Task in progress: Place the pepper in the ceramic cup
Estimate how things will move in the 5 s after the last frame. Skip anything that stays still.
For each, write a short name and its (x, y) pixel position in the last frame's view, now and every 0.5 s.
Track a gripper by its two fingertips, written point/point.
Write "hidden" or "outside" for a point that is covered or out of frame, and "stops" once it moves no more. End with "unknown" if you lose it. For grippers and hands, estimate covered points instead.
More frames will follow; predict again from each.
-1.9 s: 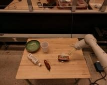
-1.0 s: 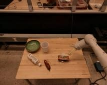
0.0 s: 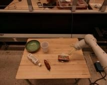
robot's right gripper: (69, 47)/(68, 54) (69, 47)/(68, 54) (69, 45)/(69, 54) (68, 45)/(69, 55) (67, 45)/(69, 55) (67, 45)/(68, 54) (62, 43)/(59, 50) (60, 43)/(56, 49) (64, 50)/(58, 54) (63, 50)/(56, 55) (56, 56)/(48, 63)

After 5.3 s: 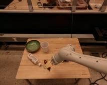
dark red pepper: (47, 65) (47, 65) (47, 65) (47, 65) (47, 65) (46, 65) (46, 64) (46, 54) (47, 46) (47, 38) (46, 38)
robot's right gripper: (54, 60)/(45, 68) (52, 60)/(43, 67) (50, 58)/(42, 66) (51, 59)/(43, 67) (49, 60)/(42, 68) (47, 63)/(42, 68) (45, 64)/(45, 65) (46, 53)/(46, 53) (46, 39)/(45, 39) (46, 38)/(45, 38) (45, 34)/(44, 34)

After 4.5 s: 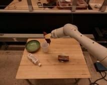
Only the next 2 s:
dark red pepper: (47, 38) (46, 38) (45, 39) (43, 40) (44, 39)
robot's right gripper: (46, 38)/(45, 38) (45, 34)/(44, 34) (42, 37)/(42, 38) (42, 38)/(42, 39) (45, 37)/(41, 40)

